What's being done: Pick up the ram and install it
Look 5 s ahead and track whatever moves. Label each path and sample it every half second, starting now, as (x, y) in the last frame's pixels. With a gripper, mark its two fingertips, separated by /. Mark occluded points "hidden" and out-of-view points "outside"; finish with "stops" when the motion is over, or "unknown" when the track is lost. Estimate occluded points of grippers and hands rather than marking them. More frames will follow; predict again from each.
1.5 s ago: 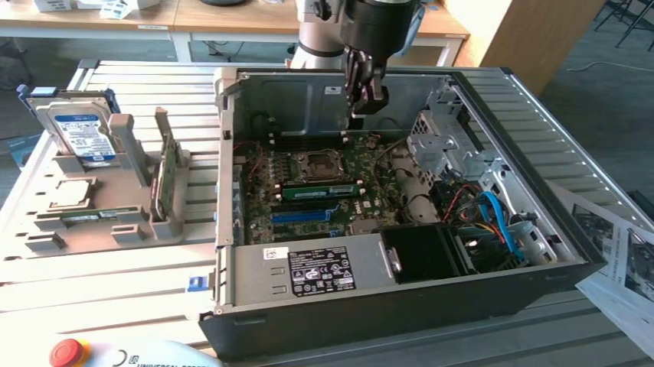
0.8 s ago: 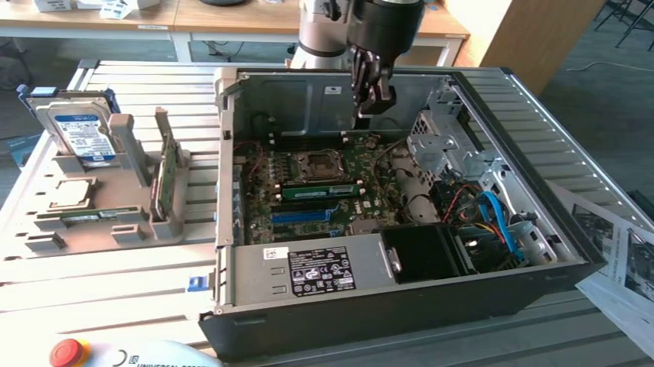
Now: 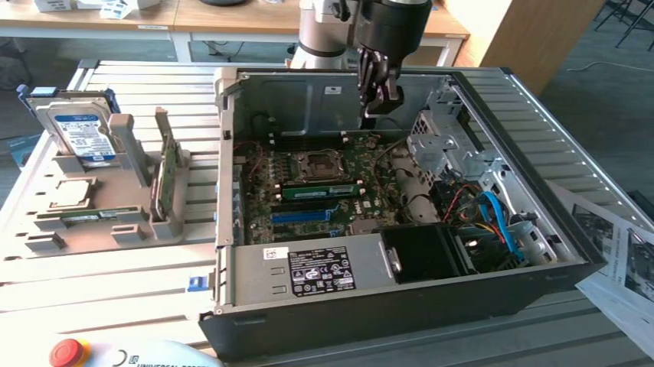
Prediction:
gripper: (364, 127)/(364, 128) (364, 128)/(364, 128) (364, 130)/(364, 130) (363, 132)/(363, 132) (363, 134)/(363, 134) (362, 136)/(362, 136) (361, 139)/(361, 139) (361, 141)/(361, 141) (361, 142)/(361, 143) stops

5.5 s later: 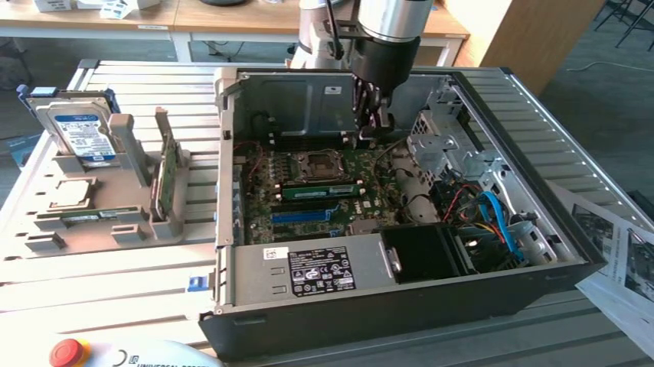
gripper: (359, 148)/(359, 148) (358, 150)/(359, 150) (358, 153)/(358, 153) (357, 155)/(357, 155) (356, 158)/(357, 158) (356, 160)/(356, 160) stops

